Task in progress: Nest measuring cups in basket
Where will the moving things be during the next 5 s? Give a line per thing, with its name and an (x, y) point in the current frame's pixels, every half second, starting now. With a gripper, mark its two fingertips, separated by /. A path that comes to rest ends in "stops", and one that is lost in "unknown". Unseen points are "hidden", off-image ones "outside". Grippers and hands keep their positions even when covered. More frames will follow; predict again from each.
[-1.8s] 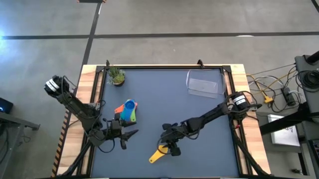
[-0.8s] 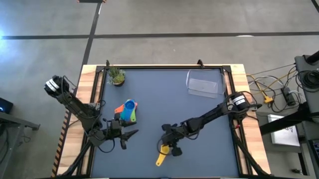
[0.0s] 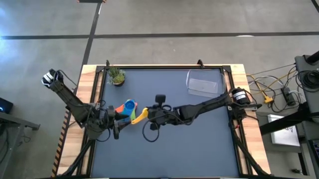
yellow measuring cup: (142, 115) (142, 105) (143, 103) (142, 106) (142, 108) (142, 109) (142, 109) (142, 112) (143, 123) (143, 127) (143, 127)
robot's left gripper: (129, 117)/(131, 122) (133, 113)/(135, 120) (133, 107)/(136, 115) (135, 103)/(138, 110) (135, 103)/(138, 111) (134, 105)/(136, 110) (133, 108)/(133, 108) (130, 107)/(130, 107) (129, 109)/(129, 109) (131, 120)/(131, 120) (138, 132)/(138, 132)
robot's right gripper: (147, 107)/(147, 107) (148, 98)/(148, 98) (149, 97)/(149, 97) (148, 99)/(148, 99) (147, 103)/(147, 103) (145, 105)/(145, 105) (145, 105)/(145, 105) (147, 107)/(147, 105) (151, 109)/(152, 102) (153, 125)/(152, 117) (154, 127)/(154, 120)

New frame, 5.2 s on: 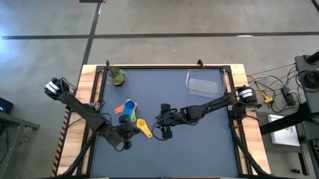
yellow measuring cup: (143, 127) (143, 127) hidden (143, 127) (143, 127) (143, 129) (144, 133) (144, 134) (136, 124) (128, 114) (127, 110)
robot's left gripper: (140, 131)/(140, 132) (141, 121)/(145, 125) (147, 121)/(151, 126) (142, 123)/(146, 125) (144, 121)/(148, 124) (145, 125)/(148, 127) (154, 137)/(154, 137) (151, 136)/(151, 136) (138, 125)/(138, 125) (131, 110)/(131, 110) (132, 107)/(133, 108)
robot's right gripper: (156, 126)/(155, 119) (164, 121)/(164, 113) (173, 120)/(174, 113) (174, 122)/(175, 114) (174, 122)/(175, 114) (174, 122)/(175, 114) (176, 122)/(176, 114) (179, 122)/(179, 114) stops

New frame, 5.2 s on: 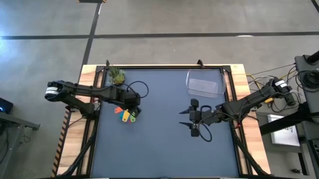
robot's left gripper: (131, 106)/(134, 108) (140, 113)/(143, 117) (134, 118)/(136, 120) (130, 113)/(132, 115) (123, 104)/(129, 112) (119, 103)/(127, 113) (121, 103)/(128, 113) (122, 103)/(129, 113) (127, 102)/(135, 112) (122, 96)/(129, 104) (120, 95)/(125, 102)

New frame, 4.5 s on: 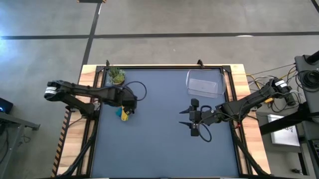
yellow measuring cup: (125, 109) (127, 107) (128, 106) (128, 106) (130, 106) (134, 105) (135, 105) (135, 105) (137, 105) stops
stack of colorful measuring cups: (124, 107) (125, 105) (125, 104) (126, 104) (127, 104) (129, 106) (130, 107) (131, 106) (133, 107) stops
robot's left gripper: (122, 96)/(129, 104) (120, 95)/(125, 102) (121, 91)/(126, 98) (115, 94)/(116, 95) (117, 98)/(117, 98) (124, 102)/(124, 102) (119, 105)/(119, 105) (122, 107)/(122, 107) (129, 108)/(129, 108) stops
robot's right gripper: (179, 122)/(180, 114) (179, 122)/(179, 114) (179, 122)/(179, 114) (175, 128)/(175, 121) (166, 130)/(166, 130) (160, 124)/(160, 124) (148, 114)/(148, 114) (141, 111)/(141, 111) (140, 112)/(140, 112) (143, 111)/(143, 111) (146, 108)/(146, 108)

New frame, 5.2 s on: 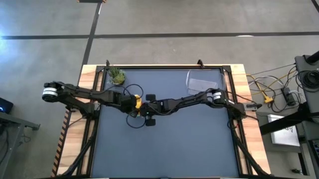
yellow measuring cup: (138, 104) (138, 104) (138, 104) (138, 104) (139, 104) (142, 103) (145, 100) stops
stack of colorful measuring cups: (136, 106) (137, 106) (137, 106) (137, 106) (138, 106) (142, 105) stops
robot's left gripper: (131, 110)/(131, 110) (130, 110)/(130, 110) (131, 104)/(131, 104) (135, 104)/(135, 105) (128, 107)/(128, 107) (141, 110)/(142, 110) (146, 110)/(147, 110) (135, 107)/(136, 107) stops
robot's right gripper: (144, 109)/(144, 109) (145, 110)/(145, 110) (155, 108)/(155, 108) (176, 103)/(176, 103) (171, 105)/(171, 104) (162, 103)/(163, 97) (157, 104)/(159, 96) (151, 102)/(153, 93) (150, 102)/(152, 93) (148, 103)/(150, 94) (147, 106)/(149, 97)

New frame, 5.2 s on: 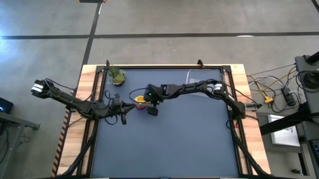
stack of colorful measuring cups: (143, 104) (143, 103) (143, 103) (144, 103) (147, 101) (150, 105) (150, 105) (149, 105) stops
robot's right gripper: (147, 109)/(148, 99) (147, 107)/(148, 100) (150, 106)/(151, 101) (151, 105)/(151, 101) (153, 101)/(153, 97) (157, 105)/(157, 102) (158, 107)/(158, 102) (156, 108)/(156, 100) stops

